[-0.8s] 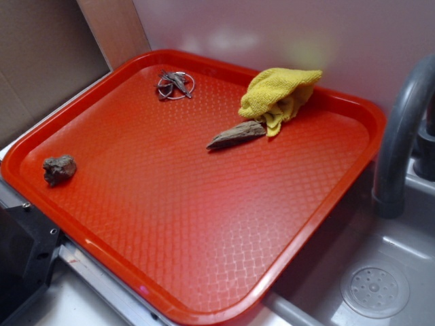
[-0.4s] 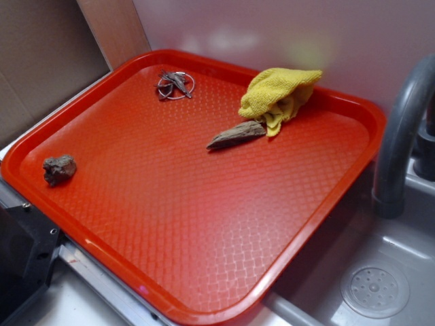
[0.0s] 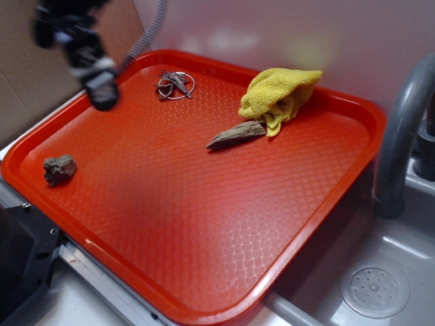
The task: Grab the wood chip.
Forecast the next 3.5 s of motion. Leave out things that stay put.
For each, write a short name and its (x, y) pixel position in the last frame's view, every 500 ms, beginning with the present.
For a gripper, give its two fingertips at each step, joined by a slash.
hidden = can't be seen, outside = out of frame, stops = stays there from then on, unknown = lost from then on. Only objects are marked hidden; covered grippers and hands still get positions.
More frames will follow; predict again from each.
wood chip: (237, 135) (237, 135) (237, 135) (237, 135) (237, 135) (216, 135) (194, 136) (177, 136)
robot's right gripper: (104, 72)/(117, 96) (172, 114)/(184, 147) (198, 130)/(217, 159) (202, 124)/(218, 152) (208, 129)/(224, 157) (246, 134)/(261, 158) (241, 139)/(251, 157) (185, 118)/(195, 132)

